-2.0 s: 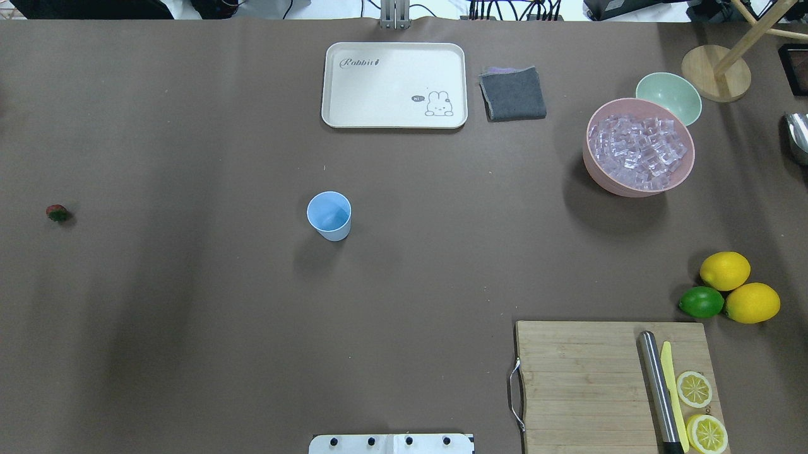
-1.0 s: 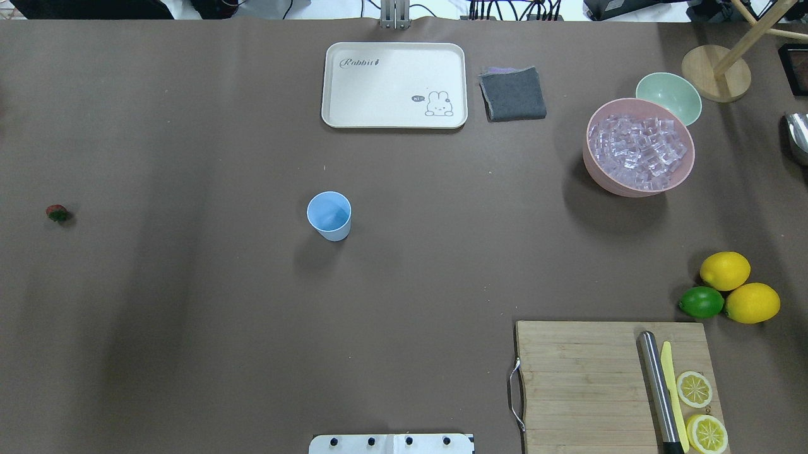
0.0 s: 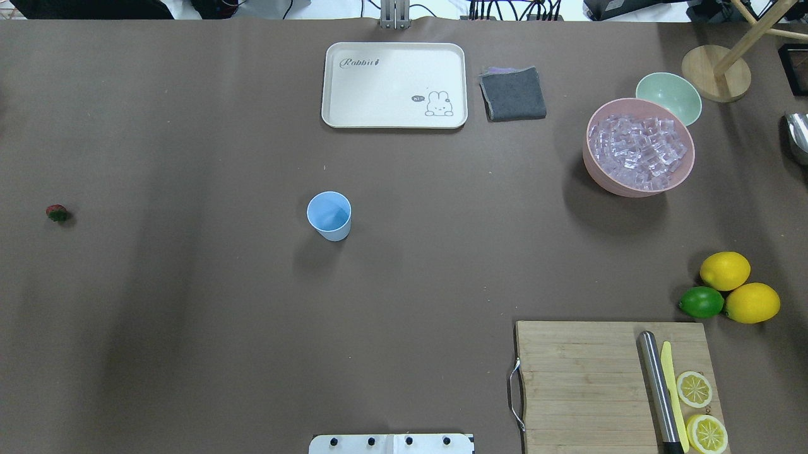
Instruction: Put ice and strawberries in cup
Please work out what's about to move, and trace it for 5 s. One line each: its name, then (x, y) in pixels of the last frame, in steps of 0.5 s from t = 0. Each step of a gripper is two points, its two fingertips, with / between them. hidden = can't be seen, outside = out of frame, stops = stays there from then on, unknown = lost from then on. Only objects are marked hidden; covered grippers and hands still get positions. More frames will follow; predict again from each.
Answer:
robot gripper: outside outside outside outside outside outside outside (702, 126)/(752, 131) (649, 133)/(692, 138) (626, 136)/(665, 138) (613, 140)/(650, 141)

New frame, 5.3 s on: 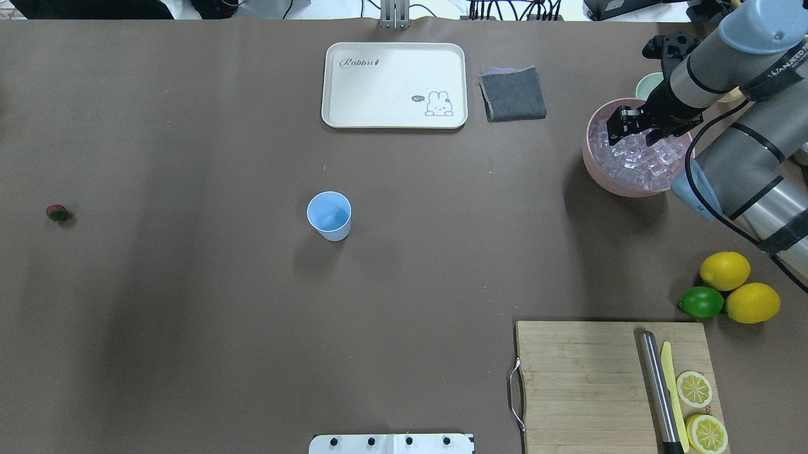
clear ice cube: (629, 160) (629, 160) (628, 161) (627, 161) (628, 161) (632, 150) (596, 125) (514, 122) (421, 162) (372, 189) (345, 203)
robot gripper: (611, 144)/(649, 144) (613, 152)/(650, 152) (614, 159)/(649, 159) (614, 163)/(645, 163) (619, 163)/(637, 163) (626, 153)/(640, 153) (589, 125)/(603, 127) (507, 122)/(522, 126) (414, 161)/(429, 166) (365, 188)/(379, 193) (338, 202)/(352, 207)

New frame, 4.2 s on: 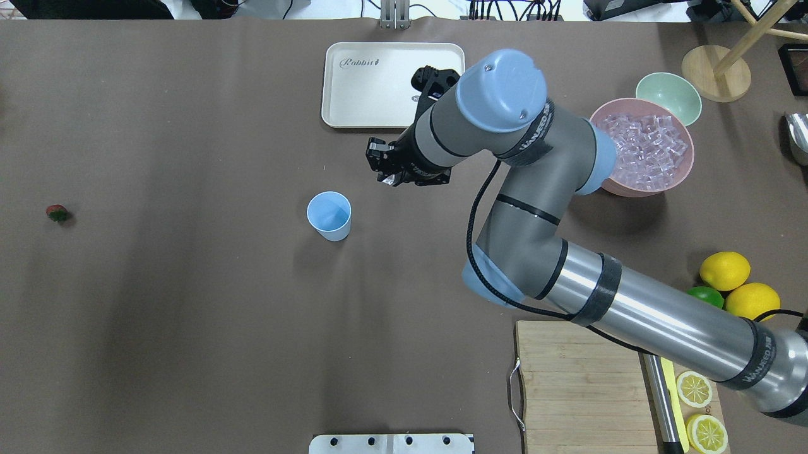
clear ice cube: (389, 180) (362, 194) (335, 209) (326, 213) (328, 222) stops
robot gripper: (381, 179)/(396, 184) (355, 193)/(369, 198) (328, 207)/(342, 212) (318, 209)/(336, 216) (331, 193)/(370, 209) (382, 157)/(434, 176) (483, 127)/(538, 138) (571, 107)/(626, 114) (610, 114)/(659, 117) (618, 131)/(661, 130) (617, 143)/(655, 139)

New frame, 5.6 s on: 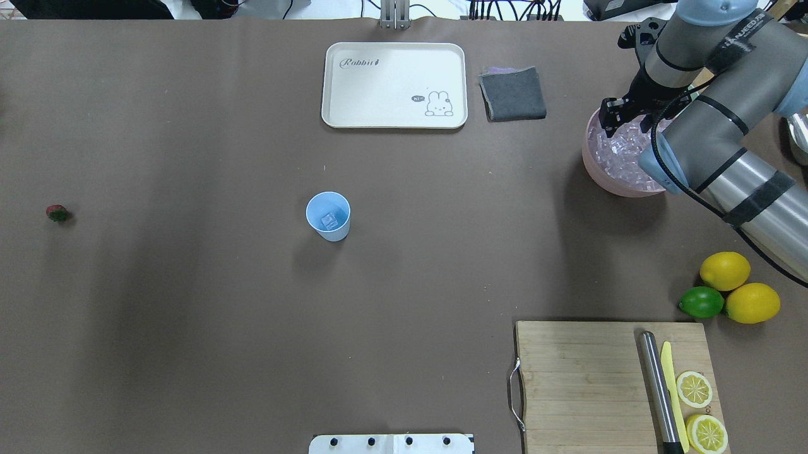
clear ice cube: (621, 149) (621, 149) (621, 149) (621, 149) (621, 150) (622, 147) (631, 132) (589, 120) (476, 128) (381, 175) (330, 200)
robot gripper: (609, 136)/(644, 131) (603, 138)/(637, 132) (603, 144)/(636, 138) (604, 151)/(636, 145) (609, 156)/(634, 151) (613, 152)/(631, 149) (621, 137)/(641, 134) (577, 124)/(598, 124) (463, 132)/(484, 137) (368, 177)/(391, 182) (319, 200)/(342, 205)

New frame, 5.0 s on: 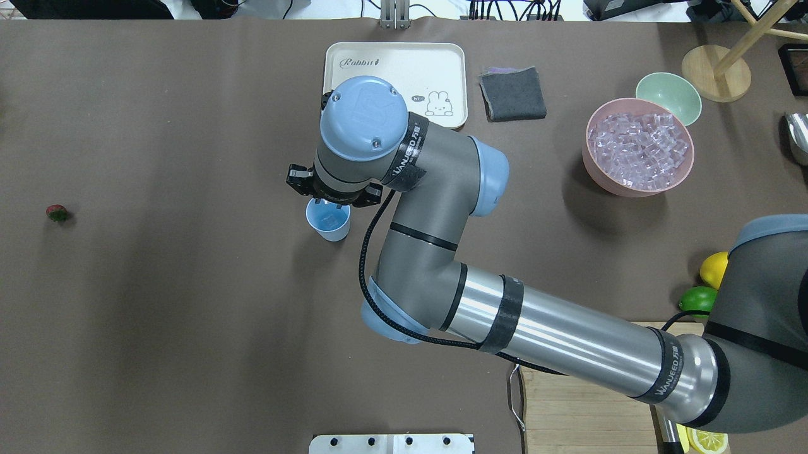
clear ice cube: (328, 201) (328, 209) (331, 219) stops
robot gripper: (317, 201)/(340, 206) (314, 207)/(340, 213) (302, 208)/(350, 217) (304, 179)/(363, 193) (398, 133)/(456, 148) (539, 106)/(595, 110) (620, 95)/(677, 90) (639, 93)/(692, 89) (647, 96)/(696, 94) (641, 109)/(684, 113) (644, 120)/(681, 125)

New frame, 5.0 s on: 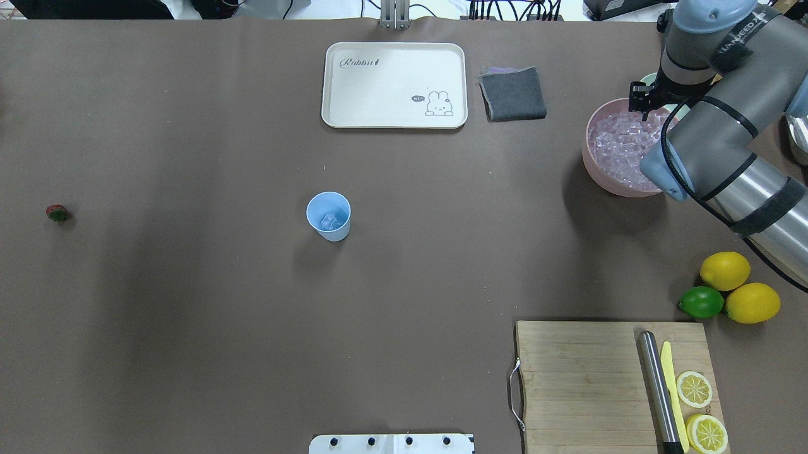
robot gripper: (644, 121)/(680, 126) (641, 131)/(675, 137) (646, 143)/(673, 150) (645, 146)/(668, 155) (641, 145)/(663, 155) (640, 147)/(659, 157) (639, 150)/(657, 159) (641, 151)/(654, 159) (641, 151)/(654, 159) (647, 143)/(660, 150) (640, 130)/(654, 137)

